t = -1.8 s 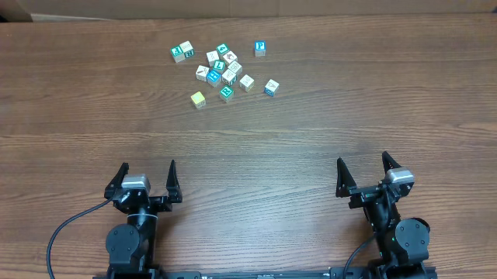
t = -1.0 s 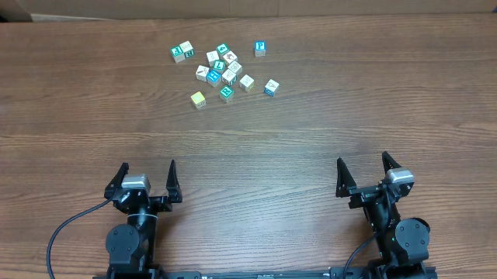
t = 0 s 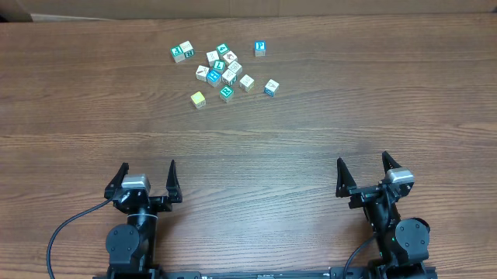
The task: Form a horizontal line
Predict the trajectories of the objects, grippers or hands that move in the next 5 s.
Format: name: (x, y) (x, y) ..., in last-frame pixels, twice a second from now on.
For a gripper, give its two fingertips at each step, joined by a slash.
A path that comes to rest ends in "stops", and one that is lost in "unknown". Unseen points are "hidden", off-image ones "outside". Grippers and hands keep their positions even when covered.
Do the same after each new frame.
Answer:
robot's left gripper: (129, 164)/(170, 162) (129, 164)/(170, 162) (80, 170)/(150, 183) (2, 103)/(106, 129) outside (141, 6)/(185, 9) (162, 27)/(178, 27) (159, 32)/(162, 32) (156, 46)/(176, 46) (150, 68)/(187, 64) (151, 73)/(188, 69)

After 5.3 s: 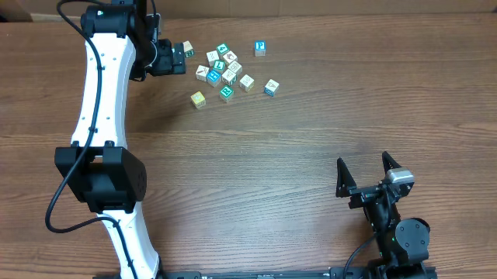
robot's left gripper: (145, 75)/(183, 69) (142, 77)/(180, 69) (140, 79)/(177, 70) (143, 85)/(180, 76) (143, 87)/(180, 78) (143, 84)/(180, 76) (148, 93)/(181, 85) (166, 95)/(197, 88) (180, 97)/(202, 89) (183, 100)/(203, 93) (187, 100)/(205, 93)

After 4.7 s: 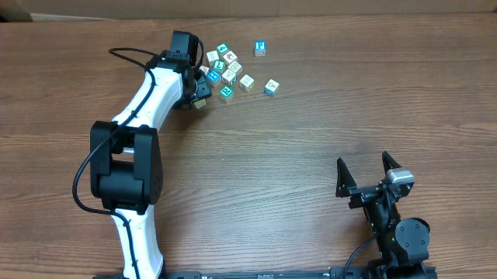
robot's left gripper: (184, 99)/(203, 91) (188, 101)/(205, 95) (194, 101)/(206, 97) (196, 101)/(203, 99) (193, 98)/(205, 95) (192, 101)/(204, 99) (184, 94)/(193, 92) (188, 121)/(197, 120) (205, 138)/(214, 136) (206, 135)/(215, 133) (207, 139)/(215, 138)

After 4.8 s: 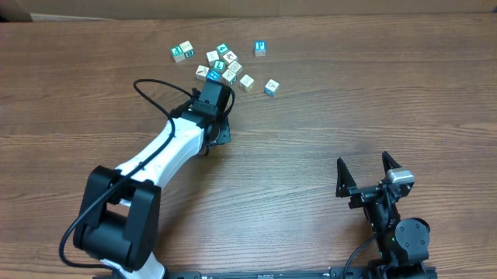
green-topped letter block: hidden hidden (226, 94) (226, 94) (226, 94) hidden hidden hidden (225, 104) stops
robot's left gripper: (207, 134)/(215, 133) (201, 140)/(219, 137) (191, 115)/(216, 111) (196, 62)/(220, 60) (206, 71)/(233, 74) (218, 87)/(234, 92) (220, 88)/(232, 92) (224, 89)/(232, 92) (222, 97)/(230, 98) (218, 107)/(229, 109) (217, 104)/(233, 106)

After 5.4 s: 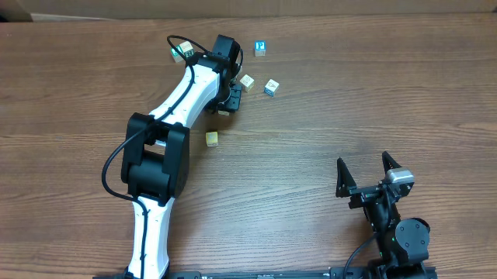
green-topped letter block: (224, 109) (223, 108) (223, 108) (223, 108) (223, 108) (221, 107) hidden (193, 133) (189, 139) (186, 147) (186, 151)
robot's left gripper: (219, 105)/(231, 106) (218, 103)/(228, 104) (217, 102)/(229, 104) (217, 102)/(229, 104) (218, 103)/(227, 104) (217, 99)/(225, 99) (198, 94)/(208, 94) (189, 122)/(198, 121) (180, 135)/(189, 134) (180, 144)/(189, 143) (181, 149)/(189, 147)

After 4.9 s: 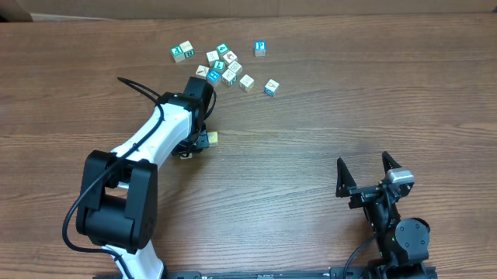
green-topped letter block: (186, 152) (188, 146) (189, 146) (188, 145) (188, 145) (191, 145) (195, 144) (200, 143) (204, 142) stops
robot's left gripper: (180, 149)/(189, 148) (183, 142)/(191, 141) (179, 145)/(195, 142) (167, 127)/(183, 121) (171, 150)/(171, 150) (179, 149)/(179, 149) (185, 143)/(185, 143) (191, 140)/(192, 139) (191, 141)/(192, 141) (198, 157)/(199, 157) (201, 159)/(201, 159)

